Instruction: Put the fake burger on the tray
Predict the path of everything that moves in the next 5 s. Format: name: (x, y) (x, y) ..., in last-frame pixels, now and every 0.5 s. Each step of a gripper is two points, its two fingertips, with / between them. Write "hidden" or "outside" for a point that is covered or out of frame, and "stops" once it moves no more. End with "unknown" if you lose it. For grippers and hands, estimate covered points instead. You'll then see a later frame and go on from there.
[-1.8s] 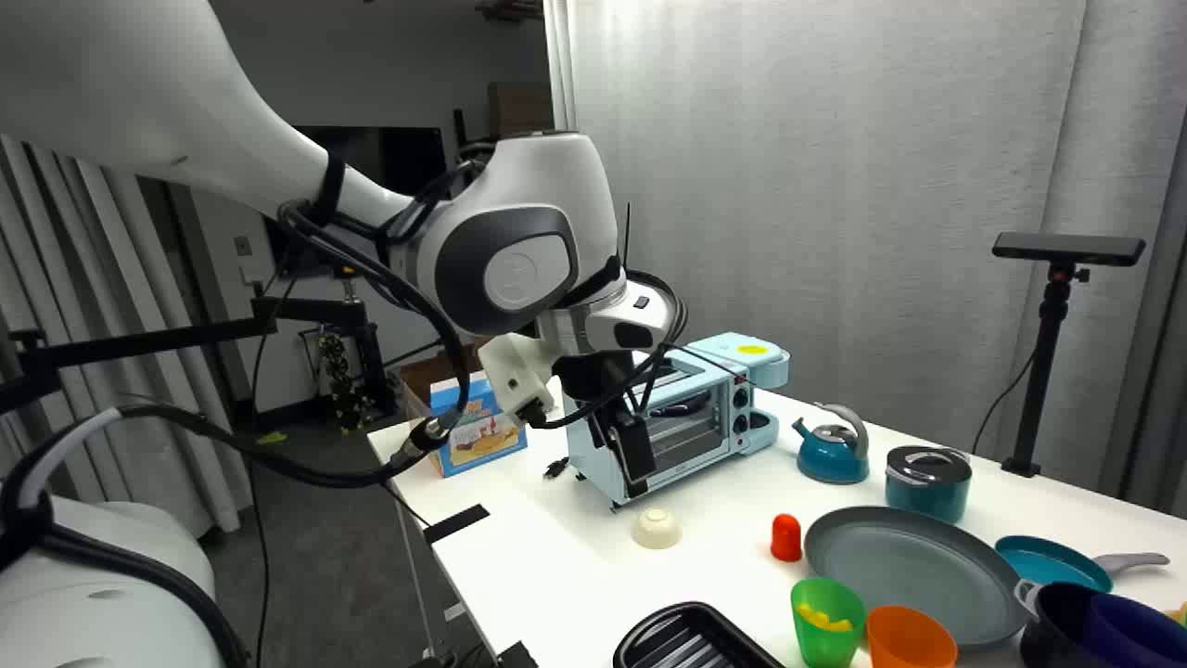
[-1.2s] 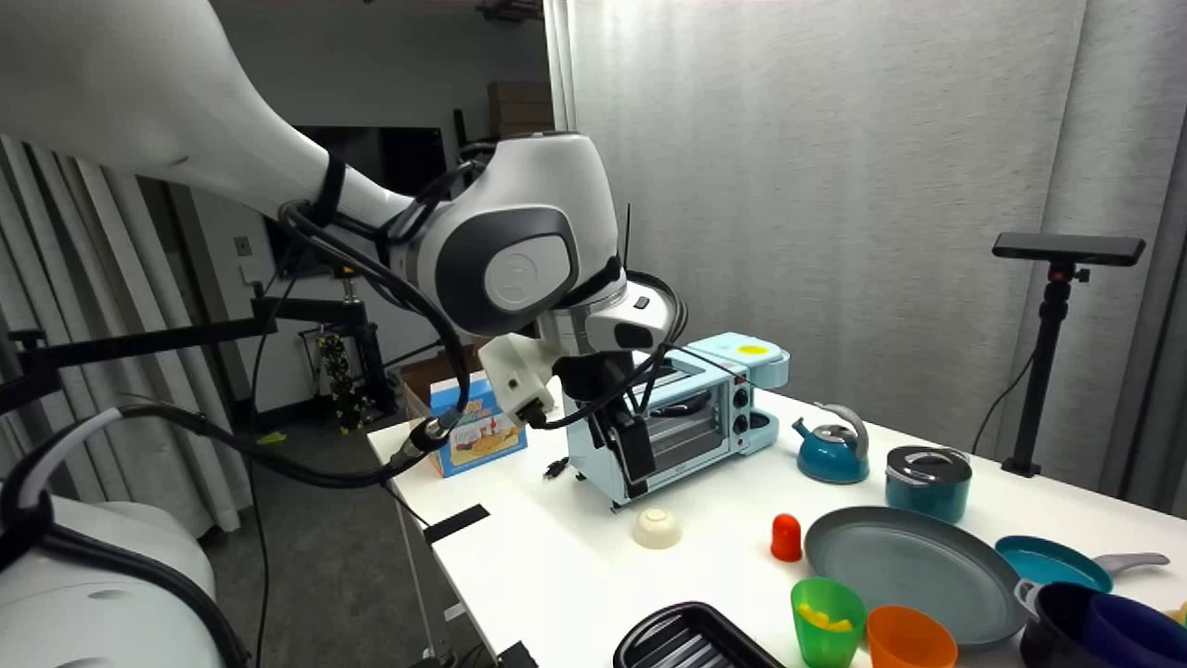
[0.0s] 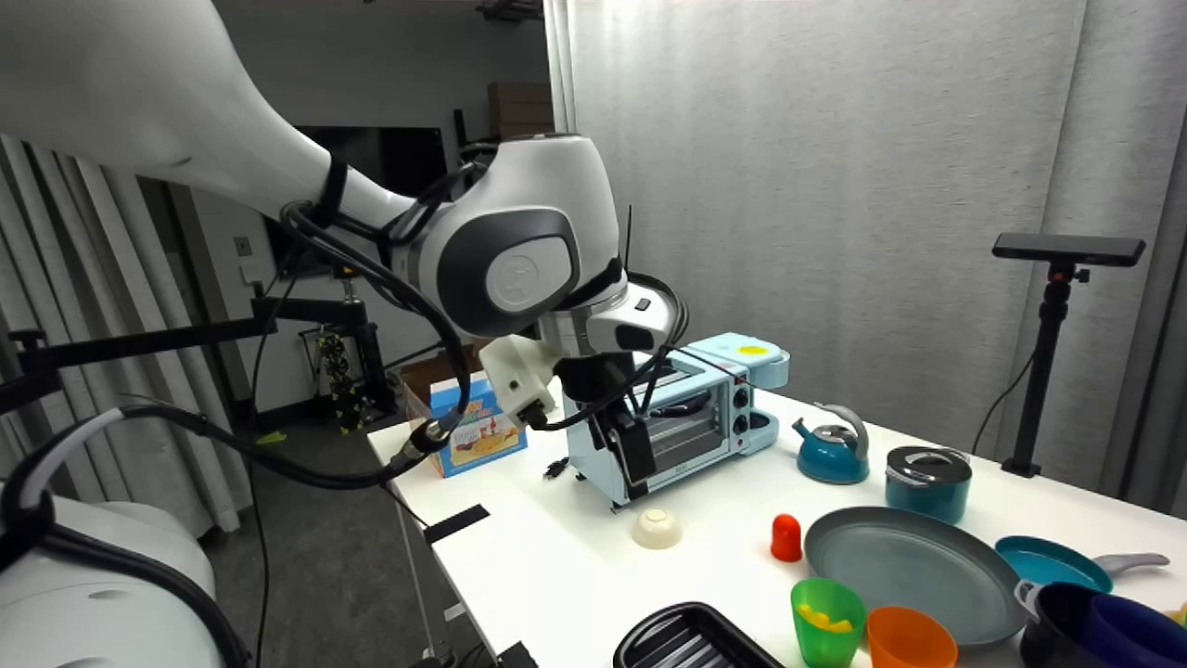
gripper: (638, 492)/(606, 447) (658, 496)/(623, 451) (713, 506)/(672, 460) (755, 527)/(711, 476) (808, 553)/(758, 495) (858, 577)/(804, 511) (927, 613)/(863, 534) (996, 656)/(921, 561) outside/(1001, 604) outside/(1094, 646) outside

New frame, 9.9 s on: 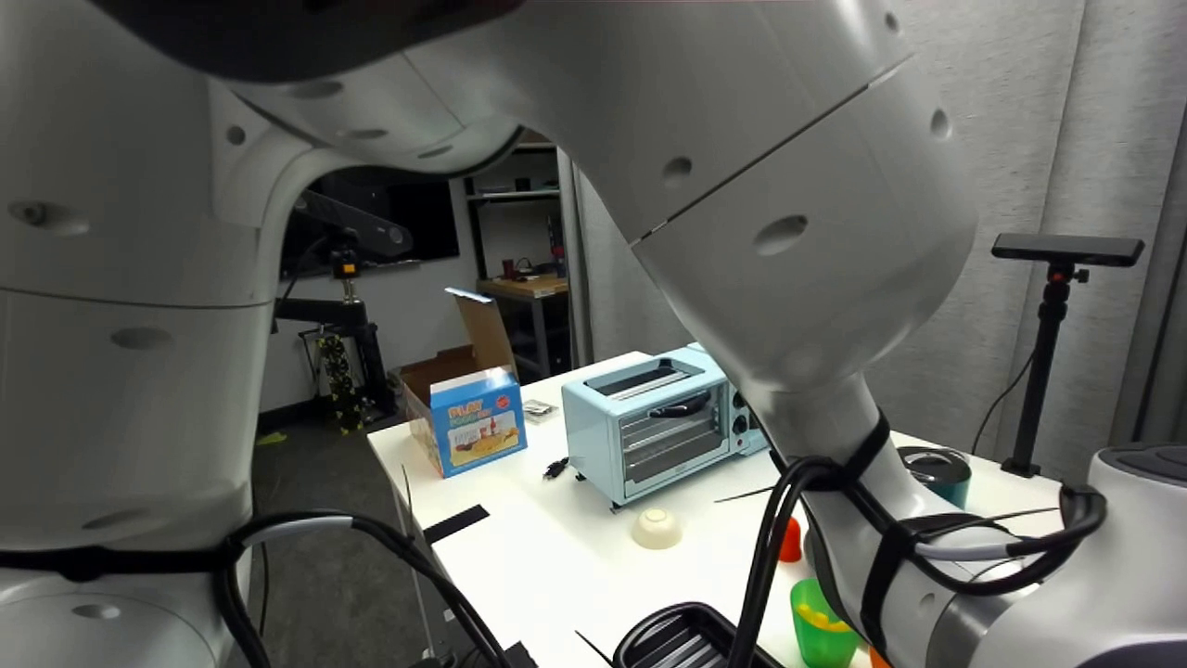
toy burger: hidden hidden hidden hidden hidden hidden (1013, 651) (993, 635) (960, 607) (927, 579) (896, 580)
green cup with yellow contents: (827, 623) (827, 623) (827, 623) (827, 623) (827, 623) (827, 623) (827, 623) (822, 622) (813, 619) (804, 617) (801, 616)
orange cup: (911, 648) hidden hidden hidden (911, 648) (911, 648) (911, 648) (905, 646) (894, 643) (884, 639) (881, 638)
gripper: outside outside outside outside outside outside outside/(1049, 655) (1014, 660)/(967, 603) (974, 592)/(933, 548) (951, 572)/(915, 534) (916, 598)/(884, 561)

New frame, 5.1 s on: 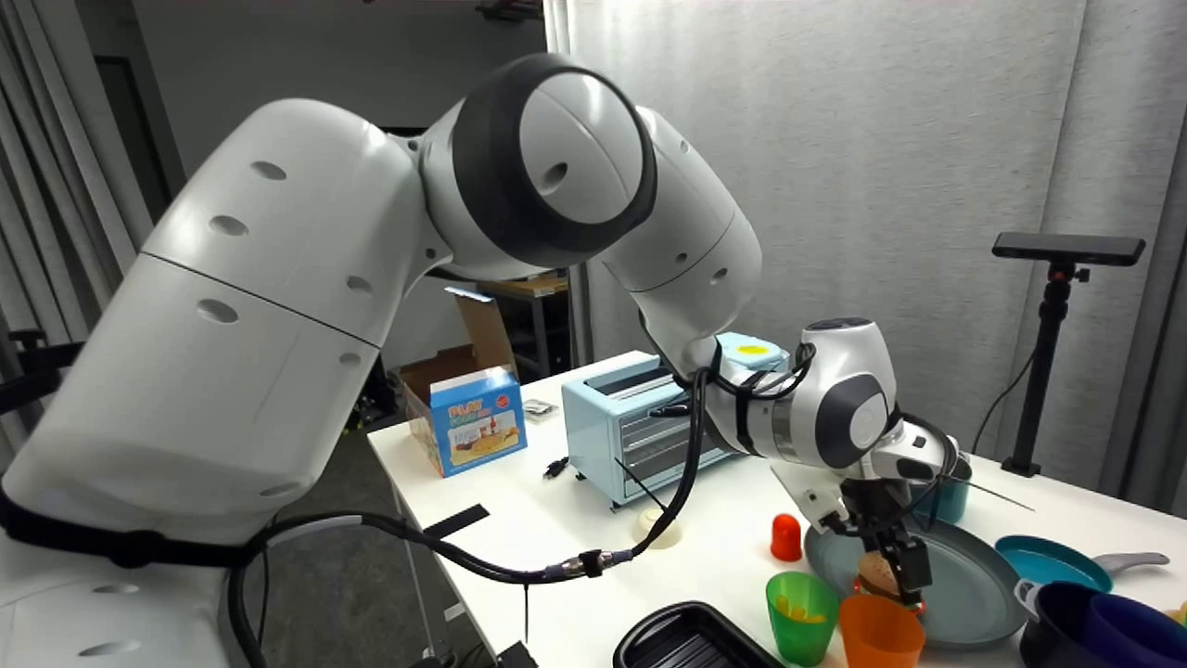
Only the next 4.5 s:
gripper: (910, 600)/(878, 563) (911, 600)/(872, 555) (920, 600)/(879, 555) (948, 587)/(904, 541) (989, 555)/(938, 507) (1038, 550)/(976, 495) (1071, 619)/(989, 544) outside/(936, 612) outside/(876, 644) outside/(872, 642)

